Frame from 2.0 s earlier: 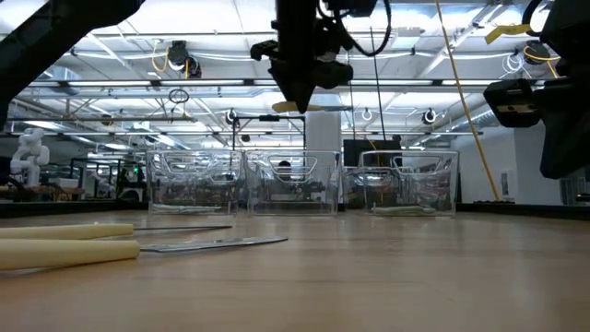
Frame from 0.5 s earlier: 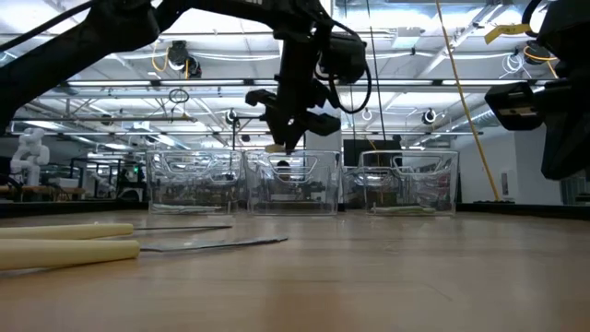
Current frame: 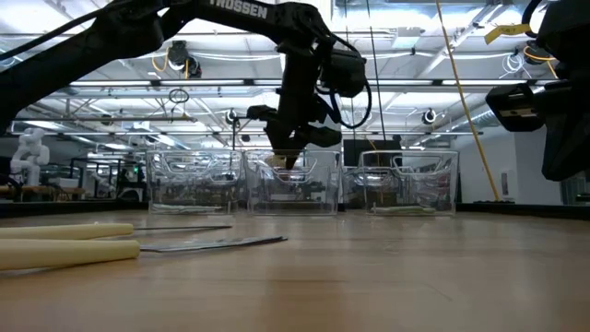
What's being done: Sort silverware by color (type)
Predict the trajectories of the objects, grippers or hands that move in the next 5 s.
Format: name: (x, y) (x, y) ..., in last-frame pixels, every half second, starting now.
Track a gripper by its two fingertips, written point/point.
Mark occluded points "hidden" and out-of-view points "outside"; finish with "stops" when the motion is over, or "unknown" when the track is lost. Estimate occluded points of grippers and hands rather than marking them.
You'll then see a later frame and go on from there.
yellow-handled knife: (286, 164) (288, 206) stops
robot's left gripper: (282, 167)/(288, 170) (281, 168)/(290, 172) (283, 160)/(292, 166) (284, 125)/(293, 131) (304, 50)/(317, 51) outside outside (233, 10)/outside (145, 1)/outside (63, 99)/(59, 106) outside
robot's right gripper: (551, 175)/(550, 175) (552, 178)/(552, 178) (553, 178)/(552, 178) (553, 179)/(553, 179) (557, 180)/(557, 180) outside outside outside outside outside outside

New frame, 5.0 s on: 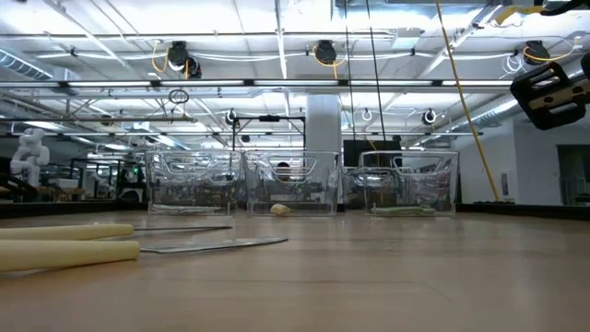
robot's left gripper: outside (41, 111)/(50, 98) (6, 148)/(10, 128) outside outside outside outside (37, 172)/(44, 172) outside outside outside
robot's right gripper: outside outside (568, 119)/(567, 119) (554, 111)/(553, 111) (551, 108)/(550, 108) (549, 96)/(548, 96) (549, 96)/(548, 96) (549, 96)/(548, 96) (549, 96)/(548, 96) (550, 96)/(549, 96) (545, 97)/(545, 97)

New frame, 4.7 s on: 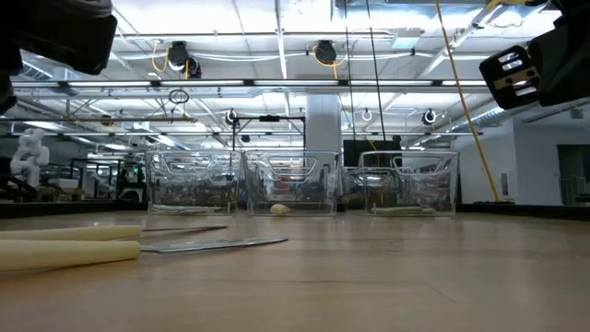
yellow-handled knife: (109, 232) (104, 232) (98, 233) (90, 233) (90, 233) (138, 233) (147, 172) (267, 35) hidden (310, 2) (328, 8)
robot's left gripper: outside outside outside (20, 173)/(66, 156) outside/(12, 268) (34, 260)/(44, 265) (116, 180)/(126, 183) (242, 48)/(255, 42) outside outside (338, 12)/(353, 9)
robot's right gripper: (547, 97)/(546, 97) (545, 97)/(544, 97) (545, 97)/(544, 97) (545, 97)/(544, 97) (544, 97)/(544, 97) (543, 99)/(543, 99) (541, 99)/(541, 99) (540, 99)/(539, 99) (514, 100)/(513, 101) (451, 56)/(451, 56) outside

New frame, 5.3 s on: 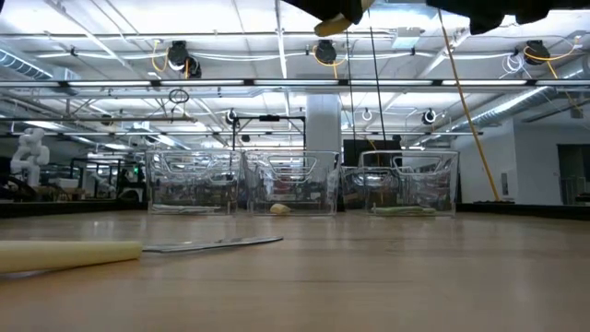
yellow-handled knife: (288, 209) (288, 209) (288, 209) (288, 209) (288, 209) (288, 209) (291, 209) (299, 209) stops
yellow-handled knife: (347, 14) (323, 15) (285, 95) (278, 127) (280, 147) (279, 159) (278, 176) (275, 203) (274, 210) stops
robot's left gripper: (343, 20)/(358, 18) (324, 20)/(335, 20) (280, 100)/(287, 103) (270, 131)/(276, 134) (272, 148)/(278, 150) (268, 156)/(274, 158) (274, 164)/(281, 166) (275, 160)/(290, 165) (288, 105)/(301, 112) (256, 35)/(273, 30) (96, 49)/(97, 35)
robot's right gripper: outside outside (457, 7)/(457, 7) (459, 9)/(459, 9) (465, 28)/(465, 28) (468, 27)/(468, 27) (468, 27)/(468, 27) (468, 27)/(468, 27) (470, 35)/(470, 35) (481, 31)/(481, 31) (488, 42)/(488, 43)

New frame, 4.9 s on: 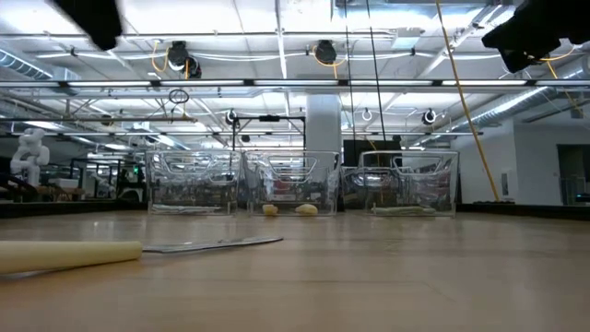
robot's left gripper: (116, 44)/(121, 34) outside outside outside outside outside (123, 84)/(126, 76) outside outside outside outside
robot's right gripper: (489, 36)/(489, 36) (490, 62)/(490, 62) (494, 44)/(494, 44) (495, 44)/(494, 44) (495, 47)/(495, 47) (495, 47)/(495, 47) (495, 47)/(495, 47) (501, 37)/(500, 37) outside outside outside

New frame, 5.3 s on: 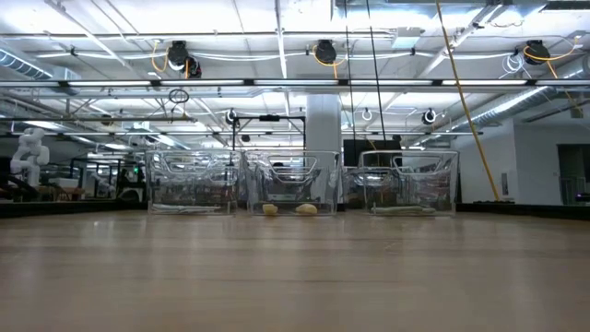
yellow-handled knife: hidden hidden hidden hidden hidden hidden hidden hidden (391, 15) (371, 35) (341, 55)
robot's left gripper: outside outside outside outside outside outside outside outside outside (298, 38)/(309, 39) (303, 59)/(304, 59)
robot's right gripper: outside outside outside outside outside outside outside outside outside outside (339, 28)/(339, 32)

